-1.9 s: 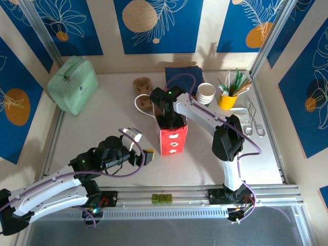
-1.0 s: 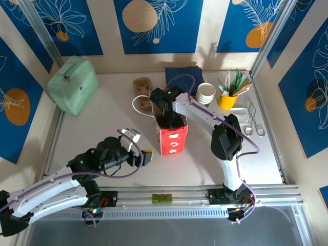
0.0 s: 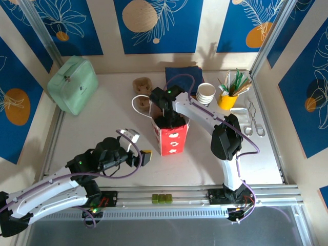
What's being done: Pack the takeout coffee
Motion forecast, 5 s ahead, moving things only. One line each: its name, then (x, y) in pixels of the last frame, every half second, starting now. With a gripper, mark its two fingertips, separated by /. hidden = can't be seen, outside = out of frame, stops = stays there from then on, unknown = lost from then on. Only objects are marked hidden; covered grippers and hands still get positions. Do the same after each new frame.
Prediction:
robot's left gripper: (136, 140)/(150, 151) (135, 140)/(150, 151) (134, 140)/(149, 150) (133, 140)/(149, 150) (133, 139)/(149, 150) (133, 139)/(148, 149) (133, 139)/(148, 149) (132, 139)/(148, 149) (130, 139)/(146, 148) (126, 135)/(144, 144) (119, 133)/(138, 140)
robot's right gripper: (162, 134)/(179, 131) (162, 134)/(181, 130) (163, 132)/(181, 128) (164, 131)/(179, 128) (165, 130)/(179, 127) (165, 126)/(178, 123) (165, 122)/(180, 119) (166, 115)/(182, 113) (167, 109)/(183, 108) (191, 93)/(208, 94) (224, 81)/(239, 87)

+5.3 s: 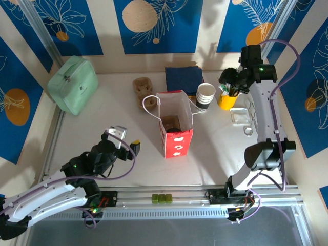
robot's right gripper: (225, 81)/(239, 87) (221, 82)/(234, 87) (220, 83)/(232, 87) (222, 84)/(231, 87) (221, 87)/(229, 89) (223, 86)/(228, 87) (220, 86)/(228, 88) (220, 90)/(228, 91) (222, 89)/(229, 90) (224, 89)/(229, 90) (228, 88)/(230, 89)

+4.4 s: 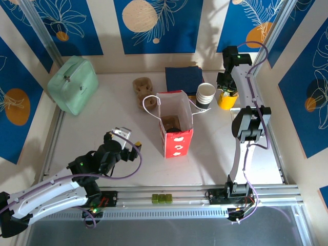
green wrapped straw: (233, 87) (233, 87) (233, 87) (232, 88) (231, 87) (233, 81) (215, 77) (189, 87) (183, 94) (182, 100) (182, 106)
robot's right gripper: (223, 89)/(229, 90) (227, 88)/(230, 89) (225, 91)/(231, 92) (228, 92)/(231, 92) (233, 89)/(234, 89) (243, 83)/(244, 83) (228, 84)/(228, 84) (209, 93)/(209, 93) (200, 98)/(200, 98) (192, 101)/(193, 101) (192, 107)/(193, 107)

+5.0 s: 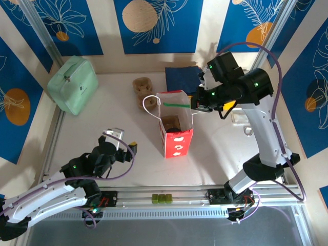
red paper bag: (175, 125) (175, 125) (175, 125) (175, 125) (175, 125) (175, 125) (175, 125) (176, 124) (175, 123) (167, 122) (156, 121)
coffee cup with black lid: (173, 133) (173, 133) (173, 133) (173, 133) (173, 133) (173, 133) (173, 133) (173, 133) (172, 133) (163, 132) (154, 130)
brown cardboard cup carrier: (172, 130) (172, 130) (172, 130) (172, 130) (172, 130) (172, 130) (172, 130) (172, 130) (172, 129) (164, 128) (152, 126)
green wrapped straw: (182, 106) (175, 115) (169, 125) (168, 126) (168, 126) hidden hidden hidden hidden (166, 125) hidden
robot's left gripper: (115, 137)/(134, 143) (115, 137)/(134, 143) (114, 137)/(133, 143) (115, 135)/(134, 141) (120, 128)/(140, 134) (127, 121)/(147, 128) (146, 115)/(164, 115) (156, 121)/(166, 120) (160, 120)/(162, 120) (152, 115)/(153, 115) (138, 119)/(140, 119)
robot's right gripper: (192, 107)/(193, 107) (176, 107)/(176, 107) (168, 104)/(175, 105) (187, 92)/(196, 93) (200, 74)/(212, 76) (191, 72)/(203, 73) (192, 73)/(204, 74) (194, 72)/(206, 74) (193, 73)/(205, 75) (188, 74)/(200, 76) (178, 79)/(189, 79)

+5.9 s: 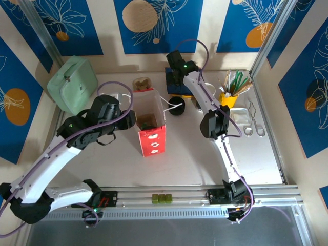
robot's left gripper: (122, 117)/(133, 115) (124, 114)/(135, 113) (129, 111)/(140, 112) stops
robot's right gripper: (172, 82)/(184, 81) (175, 84)/(186, 83) (176, 84)/(188, 83) (176, 88)/(186, 87) (178, 87)/(183, 87) (180, 84)/(183, 84) (181, 74)/(184, 74) (176, 75)/(188, 76) (176, 86)/(187, 86) (178, 87)/(184, 87) (180, 86)/(183, 86)

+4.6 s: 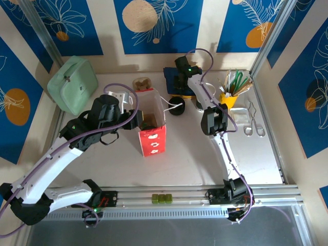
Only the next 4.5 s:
dark blue napkin: (182, 81) (181, 80) (182, 68) (182, 56) (173, 55) (151, 78) (138, 101) (141, 108) (144, 113) (145, 115)
robot's left gripper: (129, 114)/(140, 114) (129, 114)/(140, 114) (128, 113)/(139, 113) (128, 113)/(139, 113) (128, 113)/(139, 113) (124, 116)/(135, 116) (120, 117)/(131, 116) stops
robot's right gripper: (178, 87)/(183, 87) (180, 85)/(183, 85) (182, 82)/(182, 82) (187, 61)/(187, 61) (181, 51)/(182, 52) (157, 81)/(157, 81) (147, 103)/(147, 103) (151, 113)/(151, 113) (152, 120)/(153, 120) (153, 121)/(153, 121)

